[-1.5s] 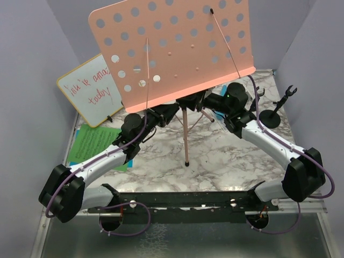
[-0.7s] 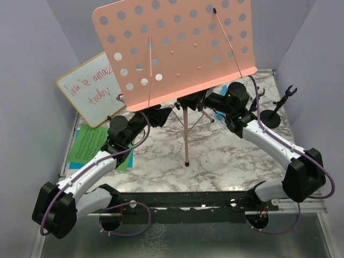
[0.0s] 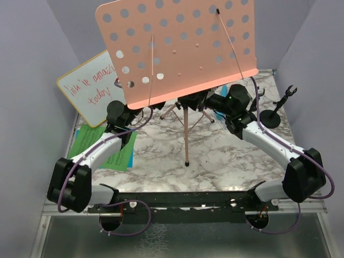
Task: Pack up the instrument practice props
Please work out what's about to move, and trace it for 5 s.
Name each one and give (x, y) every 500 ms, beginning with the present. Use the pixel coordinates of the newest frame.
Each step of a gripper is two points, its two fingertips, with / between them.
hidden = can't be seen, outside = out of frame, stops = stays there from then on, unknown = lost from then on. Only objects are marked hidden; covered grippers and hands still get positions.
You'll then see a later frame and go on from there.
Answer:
pink music stand: (179, 68) (179, 68) (179, 68) (181, 68) (174, 73) (169, 75) (167, 75) (167, 75) (166, 74) (164, 74) (156, 73)
robot's left gripper: (158, 83)/(169, 89) (170, 70)/(174, 79) (180, 71)/(182, 82) (188, 76)/(188, 79) (182, 78)/(184, 81) (178, 79)/(180, 82) (177, 80)/(179, 83) (177, 80)/(178, 83) (177, 81)/(178, 84) (177, 86)/(179, 88) (168, 90)/(171, 93)
robot's right gripper: (178, 99)/(180, 95) (178, 99)/(180, 95) (178, 99)/(180, 95) (179, 99)/(181, 95) (182, 109)/(189, 97) (188, 131)/(195, 121) (181, 134)/(188, 128) (178, 134)/(180, 132) (178, 132)/(179, 130) (176, 128)/(178, 126) (166, 128)/(168, 126)

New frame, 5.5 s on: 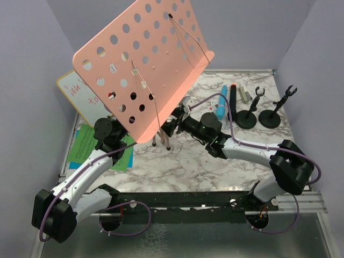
pink music stand: (147, 73) (148, 72) (148, 72) (151, 72) (161, 83) (168, 97) (172, 109) (176, 116) stops
robot's left gripper: (160, 89)/(163, 92) (161, 89)/(164, 91) (161, 89)/(164, 91) (167, 90)/(169, 92) (172, 95)/(173, 95) (176, 104)/(178, 103) (175, 110)/(177, 109) (178, 114)/(180, 113) (178, 115)/(181, 114) (177, 120)/(182, 117) (165, 123)/(172, 120)
robot's right gripper: (157, 122)/(167, 110) (151, 118)/(162, 105) (150, 118)/(158, 108) (156, 123)/(162, 115) (164, 138)/(169, 133) (169, 145)/(175, 142) (168, 146)/(175, 144) (170, 147)/(177, 146) (171, 146)/(178, 146) (171, 143)/(177, 144) (171, 142)/(178, 143)

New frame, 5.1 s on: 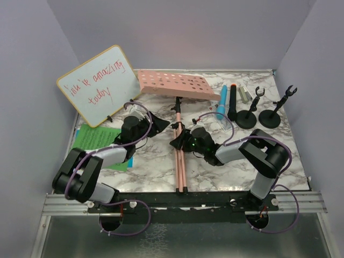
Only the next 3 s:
robot's left gripper: (162, 125)/(169, 122) (114, 108)/(131, 105) (95, 122)/(115, 117) (89, 124)/(111, 119) (85, 126)/(107, 122) (70, 132)/(92, 126) (75, 132)/(97, 126)
robot's right gripper: (171, 142)/(178, 143) (171, 140)/(178, 142) (172, 137)/(181, 139) (175, 136)/(189, 139) (204, 118)/(223, 120) (252, 122)/(273, 127) (257, 125)/(279, 129)

